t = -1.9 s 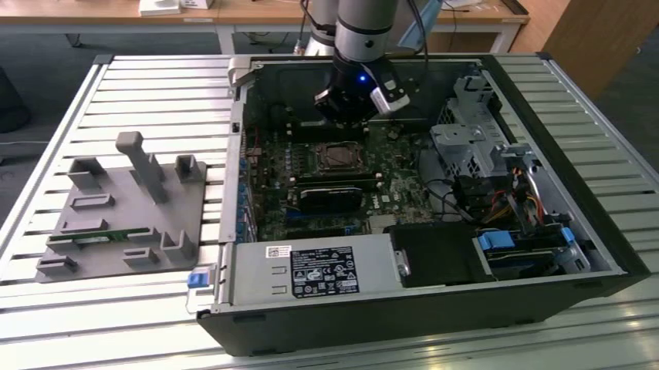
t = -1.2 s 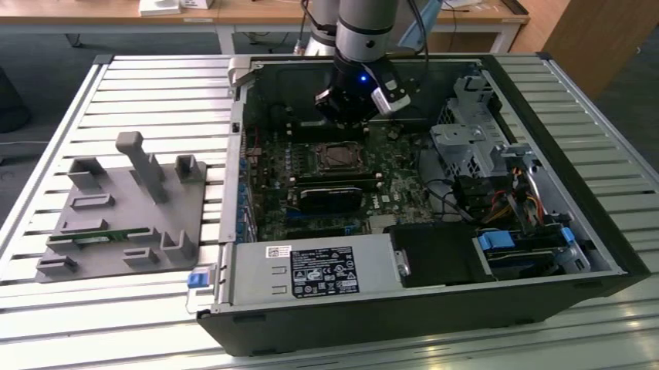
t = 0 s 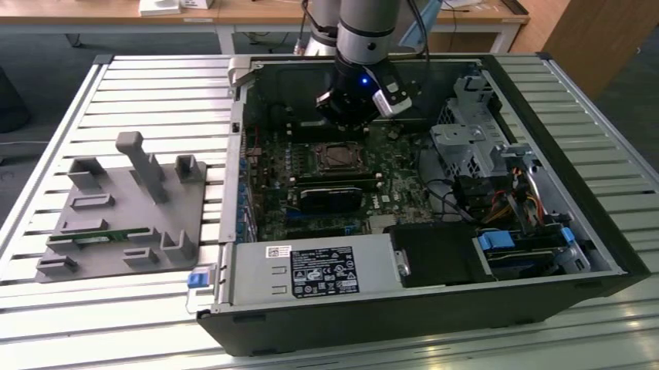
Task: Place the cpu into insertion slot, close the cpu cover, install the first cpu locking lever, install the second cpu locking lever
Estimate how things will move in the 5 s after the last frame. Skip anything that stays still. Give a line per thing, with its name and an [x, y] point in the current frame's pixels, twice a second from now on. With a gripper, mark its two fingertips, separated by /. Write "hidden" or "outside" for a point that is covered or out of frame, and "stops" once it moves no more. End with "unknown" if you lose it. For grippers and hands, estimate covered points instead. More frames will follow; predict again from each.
gripper: [346, 145]/[346, 145] [347, 147]/[347, 147] [347, 144]/[347, 144] [348, 138]/[348, 138] [349, 138]/[349, 138] [350, 143]/[350, 143] [351, 147]/[351, 147] [352, 151]/[352, 151] [352, 153]/[352, 153] stops

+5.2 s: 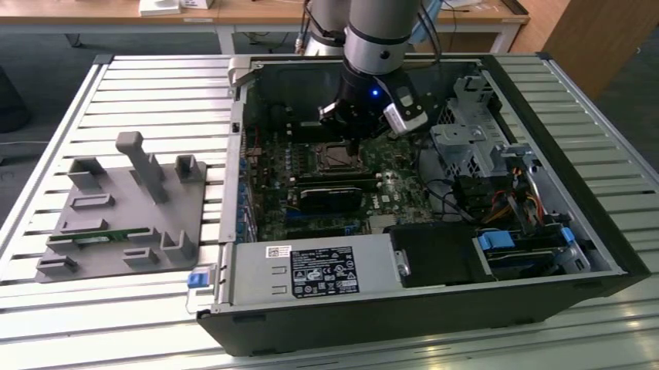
gripper: [352, 160]/[352, 160] [353, 164]/[352, 164] [350, 166]/[350, 166] [348, 170]/[348, 170] [341, 171]/[341, 171] [335, 172]/[335, 172] [334, 175]/[334, 175] [333, 174]/[333, 174] [331, 176]/[331, 176] stops

